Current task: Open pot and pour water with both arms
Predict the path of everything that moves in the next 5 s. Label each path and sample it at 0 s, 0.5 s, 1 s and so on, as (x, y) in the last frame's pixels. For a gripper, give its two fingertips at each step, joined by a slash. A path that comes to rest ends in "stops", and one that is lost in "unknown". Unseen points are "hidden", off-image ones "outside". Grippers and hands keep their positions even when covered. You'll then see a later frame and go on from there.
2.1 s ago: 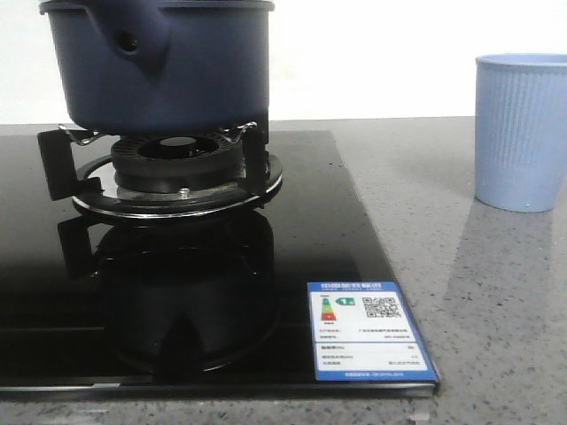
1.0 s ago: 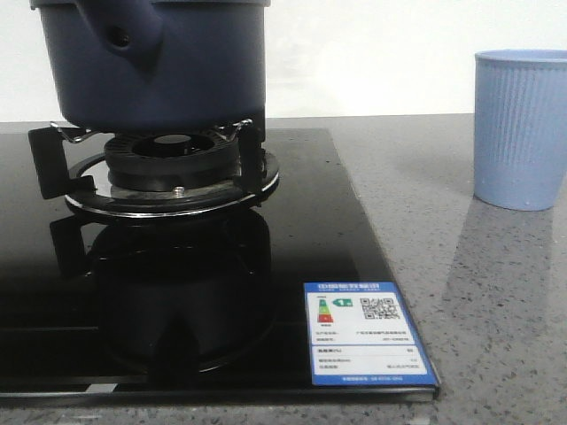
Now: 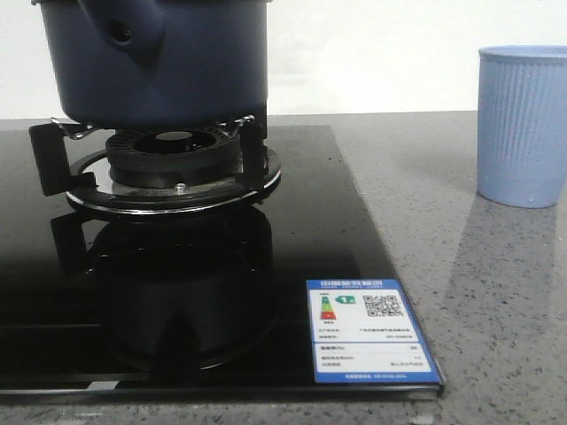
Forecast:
light blue ribbed cup: (524, 125) (524, 125) (524, 125) (524, 125) (524, 125) (524, 125) (524, 125) (523, 124) (522, 123) (522, 122) (511, 104)
right gripper: outside outside outside outside outside outside outside outside outside (492, 86)/(506, 79) (490, 107)/(503, 96)

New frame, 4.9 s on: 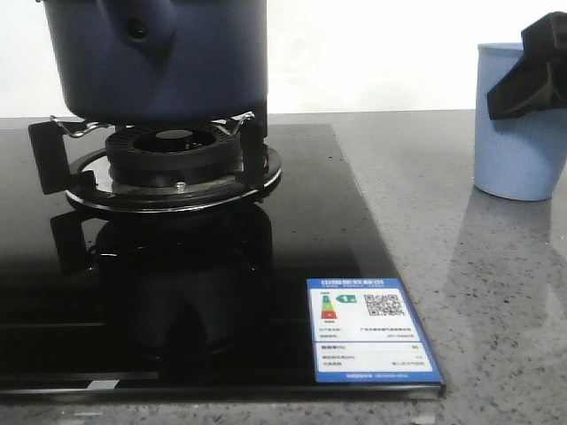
light blue ribbed cup: (523, 121) (462, 35) hidden hidden hidden (273, 2) hidden hidden hidden hidden hidden

